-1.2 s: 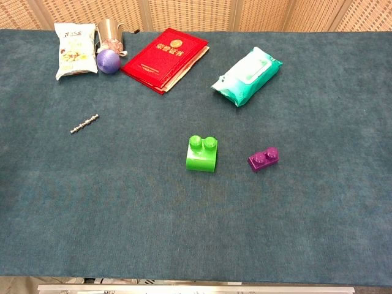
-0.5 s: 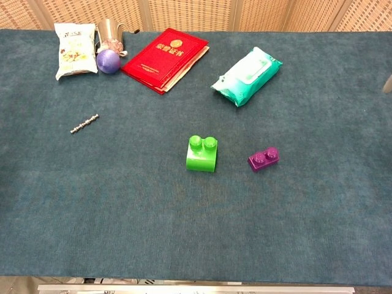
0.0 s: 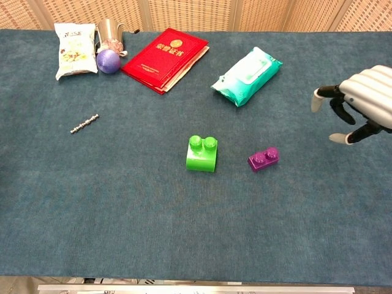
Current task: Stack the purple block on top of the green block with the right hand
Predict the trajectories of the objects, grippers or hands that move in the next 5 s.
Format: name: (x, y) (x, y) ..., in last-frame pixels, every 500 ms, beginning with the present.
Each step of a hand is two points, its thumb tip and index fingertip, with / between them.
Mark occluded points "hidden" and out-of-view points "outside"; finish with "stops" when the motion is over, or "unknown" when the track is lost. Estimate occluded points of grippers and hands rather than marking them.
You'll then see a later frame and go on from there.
purple block: (263, 159) (263, 159) (263, 159) (260, 157) (245, 156) (229, 152) (227, 139) (221, 129) (208, 129) (207, 130) (207, 132)
green block: (202, 154) (202, 154) (202, 154) (202, 154) (202, 154) (202, 153) (205, 150) stops
right robot hand: (331, 138)/(314, 110) (296, 159)/(280, 135) (280, 164)/(266, 145) (270, 163)/(260, 147) (254, 162)/(245, 147) (238, 159)/(230, 143) (235, 145)/(227, 131) (230, 135)/(222, 120) (217, 134)/(209, 119) (216, 135)/(207, 121) (216, 136)/(206, 123)

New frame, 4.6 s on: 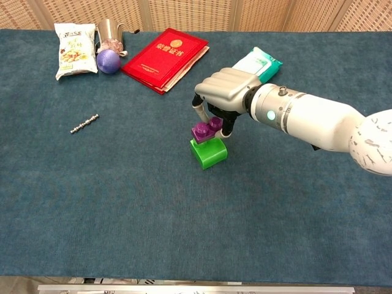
purple block: (207, 130) (206, 133) (206, 134) (206, 135) (206, 137) stops
right robot hand: (217, 135)/(207, 121) (216, 137)/(206, 124) (216, 138)/(205, 125) (216, 139)/(205, 127) (216, 141)/(205, 129) (216, 144)/(206, 132) (217, 145)/(205, 131) (228, 137)/(206, 110) (280, 113)/(256, 74) (339, 98)/(326, 62) outside

